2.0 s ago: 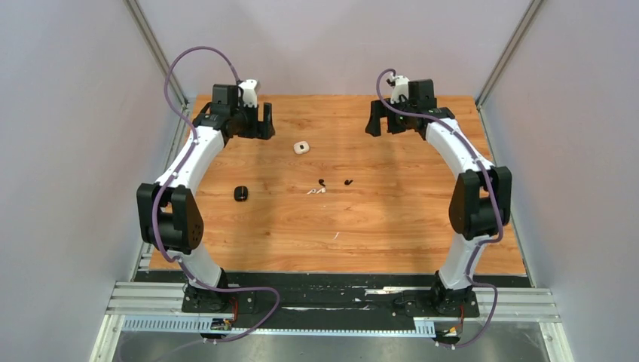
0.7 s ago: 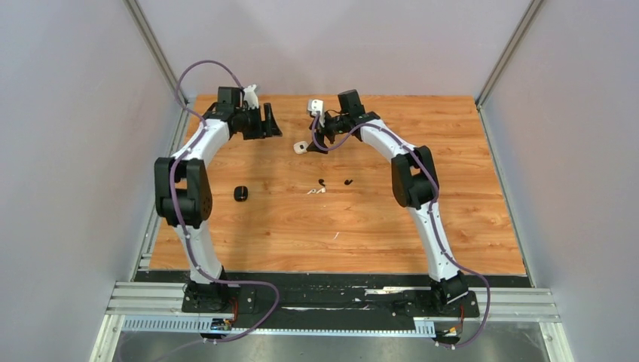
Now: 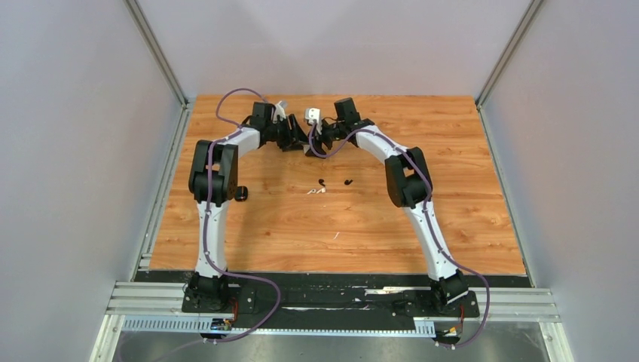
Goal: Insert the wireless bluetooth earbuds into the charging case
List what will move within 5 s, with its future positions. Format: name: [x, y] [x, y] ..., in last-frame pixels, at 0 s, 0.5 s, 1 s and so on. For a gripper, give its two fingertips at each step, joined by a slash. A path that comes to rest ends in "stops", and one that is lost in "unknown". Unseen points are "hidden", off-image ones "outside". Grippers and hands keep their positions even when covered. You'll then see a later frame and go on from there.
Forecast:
white charging case: [305, 147] [308, 148] [312, 150] [312, 151] [321, 144] [323, 109] [322, 105] [321, 108] [322, 107] [323, 104] [324, 94]
robot's left gripper: [303, 146]/[310, 142] [303, 147]/[313, 141] [286, 141]/[298, 135] [284, 144]/[295, 137] [287, 145]/[297, 140] [299, 117]/[304, 122] [315, 111]/[318, 117] [319, 111]/[320, 114] [322, 111]/[323, 112] [324, 116]/[324, 118] [324, 97]/[325, 100]
robot's right gripper: [307, 155]/[309, 137] [309, 159]/[310, 142] [312, 160]/[314, 145] [315, 158]/[316, 146] [321, 151]/[322, 142] [327, 112]/[330, 99] [322, 113]/[324, 100] [320, 116]/[322, 103] [320, 118]/[322, 101] [339, 120]/[348, 94] [343, 118]/[345, 102]

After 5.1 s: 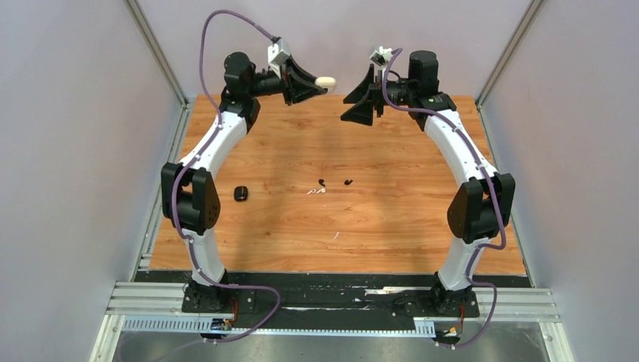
white charging case: [326, 84] [321, 81] [323, 121] [318, 124] [318, 123] [323, 127] [323, 125] [322, 125] [321, 122] [321, 123] [321, 129]
robot's left gripper: [324, 86]/[325, 90] [318, 80]/[318, 85] [321, 121]/[321, 125] [319, 127]/[320, 131] [316, 124]/[316, 129] [321, 131]/[321, 135] [321, 131]/[322, 135] [321, 129]/[321, 133] [320, 127]/[321, 131] [321, 127]/[321, 131] [314, 127]/[317, 138]
robot's right gripper: [342, 116]/[345, 101] [342, 108]/[347, 92] [332, 118]/[335, 103] [327, 127]/[327, 116] [323, 121]/[324, 114] [324, 112]/[326, 104] [329, 110]/[332, 99] [330, 120]/[331, 111] [327, 123]/[328, 115] [327, 121]/[327, 117] [326, 123]/[327, 122]

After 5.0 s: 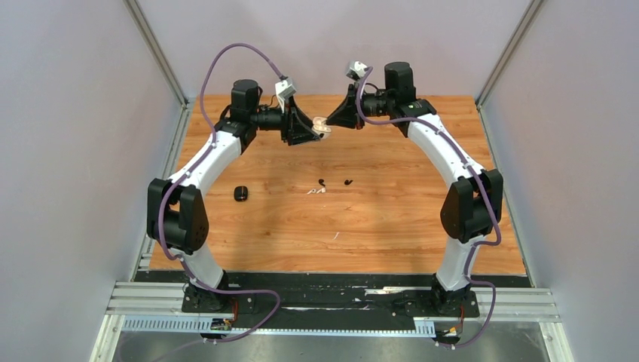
white charging case: [321, 127] [320, 138] [317, 146] [314, 148] [311, 149] [309, 151] [301, 157] [291, 155] [280, 150] stops
robot's left gripper: [316, 127]/[319, 137] [302, 119]/[306, 123] [307, 137]/[309, 135] [310, 142]/[311, 141] [310, 142]/[311, 142] [309, 144]/[310, 144] [303, 151]/[304, 151] [286, 151]/[289, 151] [276, 146]/[279, 146] stops
robot's right gripper: [326, 122]/[327, 121] [321, 138]/[321, 137] [319, 138]/[319, 137] [312, 139]/[312, 137] [312, 139]/[312, 138] [316, 139]/[316, 126] [341, 150]/[343, 142] [326, 175]/[331, 170] [322, 190]/[329, 186] [323, 192]/[329, 189] [319, 193]/[324, 190]

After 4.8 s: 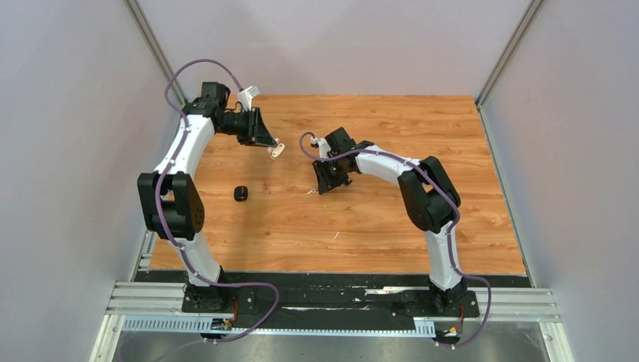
white charging case: [277, 149] [275, 152] [276, 150] [292, 146] [301, 145] stops
white earbud: [321, 191] hidden hidden [318, 129] [306, 134] [301, 138] stops
robot's left gripper: [273, 145]/[275, 144] [272, 148]/[274, 148] [272, 147]/[275, 146] [292, 140]/[295, 139] [298, 145]/[300, 143] [303, 142]/[304, 140] stops
robot's right gripper: [320, 193]/[326, 190] [318, 194]/[322, 191] [323, 189]/[324, 188] [320, 130]/[321, 128] [307, 130]/[307, 128] [301, 140]/[301, 138] [303, 104]/[303, 102] [306, 138]/[306, 136] stops

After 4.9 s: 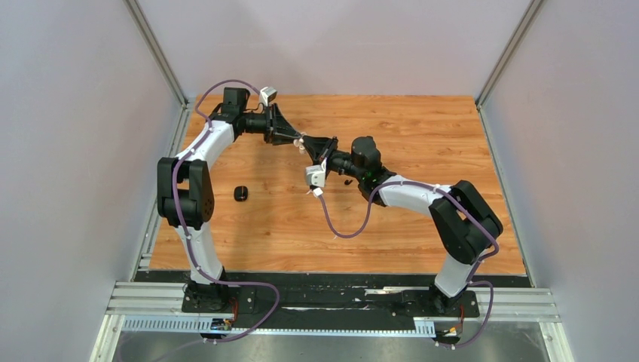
white charging case: [302, 143] [302, 143] [302, 143] [303, 143] [303, 143] [303, 142] [302, 142] [291, 145] [280, 149] [275, 151] [275, 150]
white earbud: [301, 142] [301, 142] [301, 143] [301, 143] [301, 143] [302, 142] [301, 142] [291, 145] [282, 148] stops
robot's left gripper: [301, 139]/[302, 137] [301, 139]/[302, 137] [301, 139]/[302, 137] [301, 139]/[302, 137] [301, 139]/[302, 136] [302, 138]/[303, 136] [302, 138]/[303, 135] [286, 146]/[288, 145] [275, 150]/[277, 148] [271, 147]/[273, 145] [271, 146]/[273, 144]
robot's right gripper: [303, 141]/[303, 140] [303, 142]/[303, 140] [304, 144]/[304, 142] [303, 145]/[303, 143] [304, 146]/[304, 142] [305, 147]/[305, 136] [308, 157]/[308, 142] [317, 153]/[321, 143] [321, 195]/[324, 186] [316, 195]/[317, 187] [313, 195]/[315, 186]

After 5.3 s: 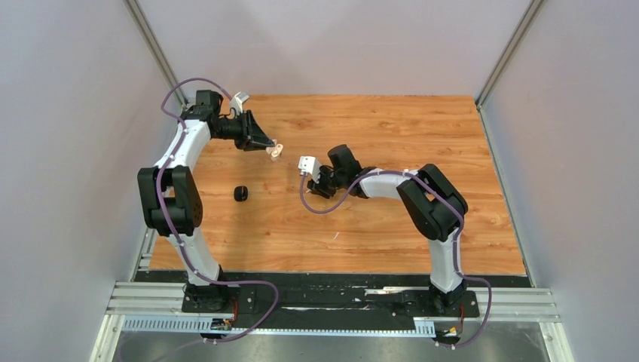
white charging case: [275, 151] [275, 151] [275, 151] [275, 152] [276, 152] [290, 151] [303, 150] [304, 146] stops
white earbud: [312, 191] [312, 191] hidden hidden hidden hidden [321, 131] [315, 133] [310, 134] stops
robot's left gripper: [271, 146]/[273, 144] [271, 146]/[273, 144] [271, 146]/[273, 144] [271, 148]/[274, 146] [271, 148]/[274, 146] [278, 152]/[280, 150] [299, 146]/[301, 144] [302, 141]/[304, 139] stops
robot's right gripper: [311, 192]/[313, 185] [311, 193]/[312, 186] [312, 192]/[314, 184] [312, 190]/[315, 184] [313, 188]/[314, 185] [322, 162]/[323, 159] [323, 132]/[324, 128] [318, 135]/[318, 132] stops

